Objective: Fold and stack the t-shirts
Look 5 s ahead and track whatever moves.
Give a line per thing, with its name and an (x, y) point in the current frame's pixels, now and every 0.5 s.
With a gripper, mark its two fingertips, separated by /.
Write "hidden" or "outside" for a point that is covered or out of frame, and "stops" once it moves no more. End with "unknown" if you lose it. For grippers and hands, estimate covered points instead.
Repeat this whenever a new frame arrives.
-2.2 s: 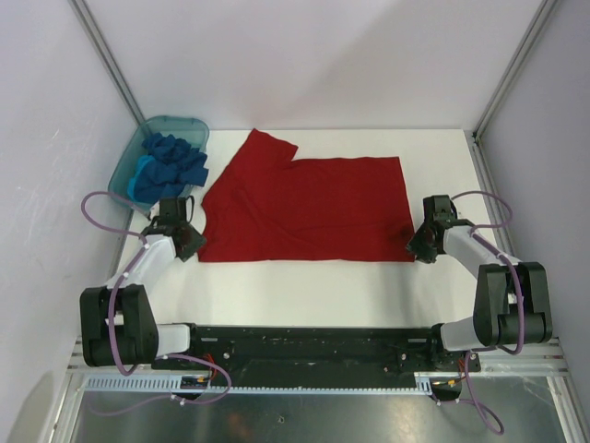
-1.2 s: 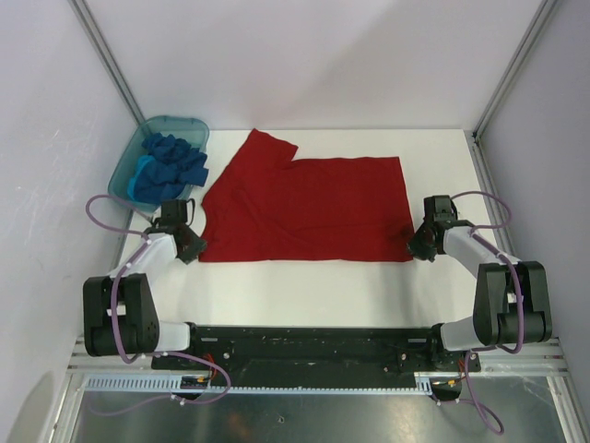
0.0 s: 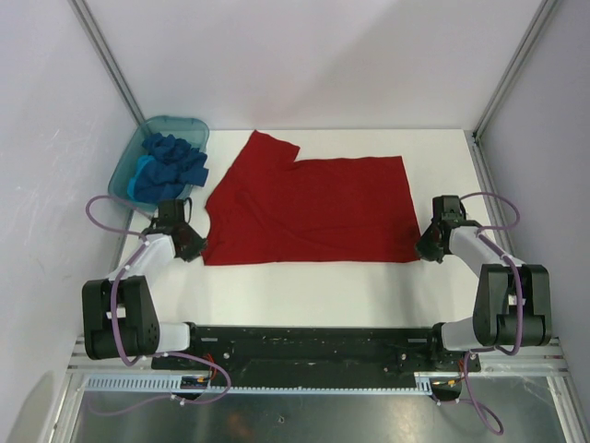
red t-shirt: (306, 207) (306, 207) (306, 207) (308, 208) (309, 209) (309, 209) (306, 210) (298, 216) (295, 220) (297, 220) (302, 222)
robot's left gripper: (200, 253)/(204, 249) (207, 261)/(214, 256) (206, 260)/(206, 260) (193, 252)/(193, 252) (203, 258)/(213, 252) (206, 266)/(213, 261) (200, 260)/(200, 260) (190, 274)/(190, 274) (187, 281)/(192, 276) (179, 254)/(194, 243) (220, 223)/(234, 217)
robot's right gripper: (419, 255)/(419, 255) (419, 256)/(419, 256) (418, 257)/(418, 257) (424, 257)/(424, 257) (422, 257)/(422, 257) (421, 258)/(421, 258) (422, 259)/(422, 259) (415, 263)/(415, 263) (407, 257)/(415, 262) (393, 254)/(400, 258) (401, 262)/(409, 267)

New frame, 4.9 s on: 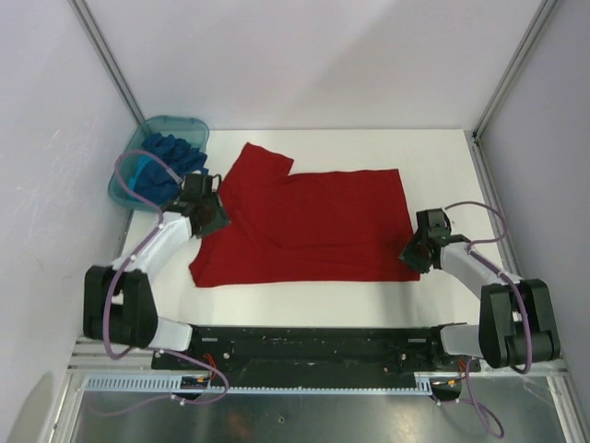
robot's left gripper: (211, 230)/(225, 224) (231, 207)/(245, 204) (228, 215)/(239, 213) (225, 233)/(228, 232) (225, 245)/(226, 245) (218, 250)/(219, 250) (212, 250)/(217, 247) (212, 249)/(216, 247) (210, 251)/(212, 250) stops
robot's right gripper: (402, 260)/(408, 264) (380, 235)/(389, 239) (352, 228)/(361, 231) (314, 223)/(323, 223) (273, 229)/(281, 228) (255, 248)/(263, 245) (254, 261)/(261, 258) (251, 248)/(261, 243) (232, 241)/(243, 236) (237, 246)/(243, 243) (239, 243)/(243, 241)

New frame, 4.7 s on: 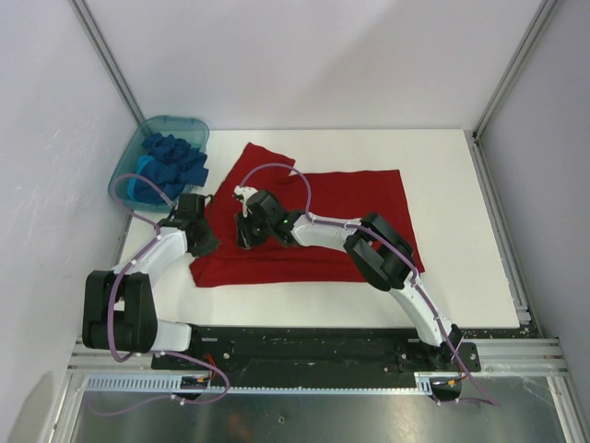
robot's left gripper: (211, 250)/(211, 250) (212, 249)/(212, 249) (212, 237)/(212, 237) (214, 226)/(214, 226) (213, 253)/(213, 253) (213, 252)/(213, 252) (213, 251)/(213, 251) (215, 225)/(215, 225) (222, 214)/(226, 211) (228, 179)/(240, 174) (237, 155)/(249, 152)
robot's right gripper: (239, 244)/(243, 242) (240, 240)/(244, 239) (245, 232)/(246, 231) (250, 222)/(251, 222) (241, 236)/(248, 233) (242, 240)/(245, 238) (247, 236)/(247, 236) (254, 219)/(254, 219) (265, 215)/(268, 214) (293, 195)/(305, 195) (317, 188)/(329, 189)

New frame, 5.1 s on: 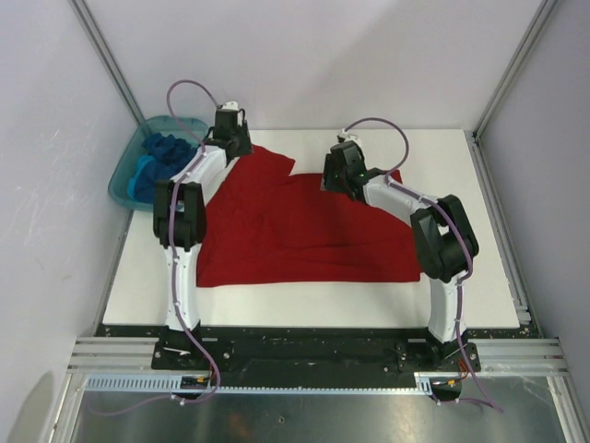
robot's left gripper: (237, 150)/(249, 148) (237, 150)/(248, 149) (232, 157)/(241, 154) (233, 162)/(240, 159) (241, 162)/(242, 161) (242, 162)/(242, 162) (242, 162)/(242, 162) (242, 162)/(242, 162) (243, 162)/(243, 162) (243, 161)/(243, 161) (242, 151)/(242, 151)
robot's right gripper: (323, 184)/(334, 186) (336, 178)/(347, 180) (350, 177)/(360, 180) (355, 176)/(365, 180) (374, 167)/(383, 172) (389, 167)/(397, 172) (398, 165)/(406, 170) (396, 167)/(401, 170) (395, 168)/(399, 171) (395, 171)/(395, 171) (402, 167)/(402, 167)

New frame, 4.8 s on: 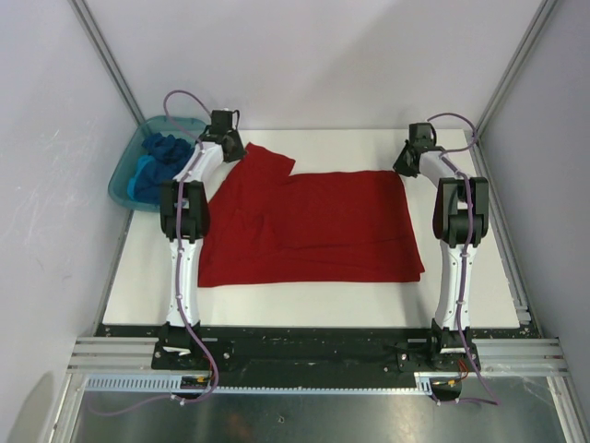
red t-shirt: (302, 222) (305, 219) (307, 217) (308, 227) (309, 231) stops
robot's left gripper: (243, 157)/(243, 157) (242, 140)/(242, 140) (240, 141)/(240, 141) (232, 165)/(232, 165) (229, 193)/(229, 193) (216, 182)/(216, 182) (219, 215)/(219, 215) (214, 214)/(214, 214) (216, 229)/(216, 229) (216, 236)/(226, 230) (255, 216)/(257, 215)
robot's right gripper: (399, 171)/(399, 171) (405, 162)/(405, 162) (410, 171)/(410, 171) (415, 181)/(415, 181) (416, 207)/(416, 207) (420, 200)/(420, 200) (417, 218)/(417, 218) (418, 214)/(418, 214) (418, 228)/(418, 228) (406, 217)/(412, 220) (340, 215)/(345, 216)

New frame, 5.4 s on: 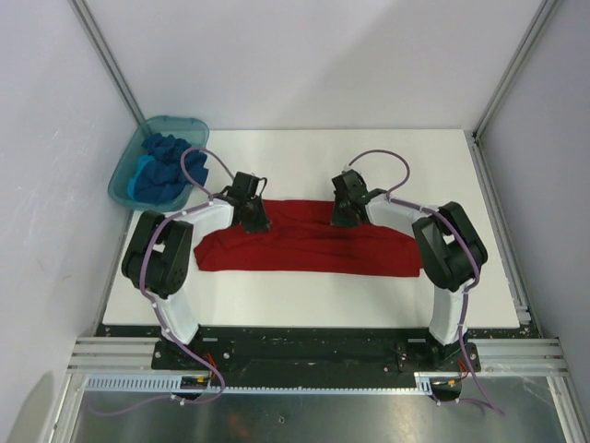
robot's left gripper: (268, 229)/(269, 228) (267, 230)/(271, 229) (243, 200)/(251, 196) (253, 208)/(263, 206) (259, 211)/(259, 211) (265, 224)/(265, 224) (262, 251)/(274, 250) (224, 243)/(233, 237) (218, 244)/(226, 238) (220, 242)/(229, 237) (227, 236)/(236, 231)
robot's right gripper: (333, 224)/(336, 225) (323, 232)/(326, 232) (322, 232)/(325, 232) (318, 227)/(321, 227) (318, 225)/(321, 226) (315, 221)/(318, 221) (307, 218)/(311, 218) (267, 220)/(273, 218) (258, 236)/(266, 233) (264, 238)/(269, 236) (277, 233)/(277, 233)

